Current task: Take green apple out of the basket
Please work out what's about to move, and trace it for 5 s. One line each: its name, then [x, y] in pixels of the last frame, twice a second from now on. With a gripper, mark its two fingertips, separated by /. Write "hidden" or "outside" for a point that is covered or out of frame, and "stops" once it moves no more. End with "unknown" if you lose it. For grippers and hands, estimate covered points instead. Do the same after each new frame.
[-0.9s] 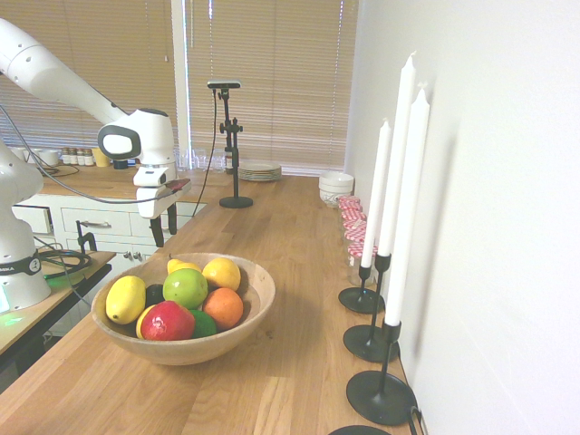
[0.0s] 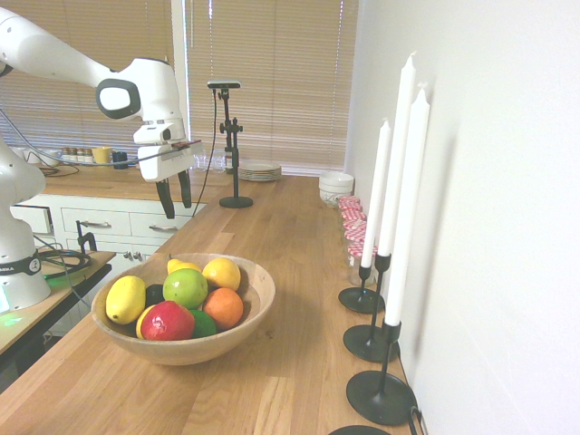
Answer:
green apple: [186, 289] [186, 289] [186, 289] [187, 289] [188, 289] [196, 255] [222, 218] [237, 209] [232, 229] [223, 247] [225, 252]
robot gripper: [171, 218]/[188, 208] [169, 232]/[191, 218] [164, 268]/[192, 249] [171, 304]/[198, 279] [174, 306]/[199, 284] [185, 273]/[206, 249] [216, 233]/[228, 214] [234, 221]/[240, 206] [227, 241]/[235, 225] [219, 260]/[228, 244] [217, 265]/[227, 247]

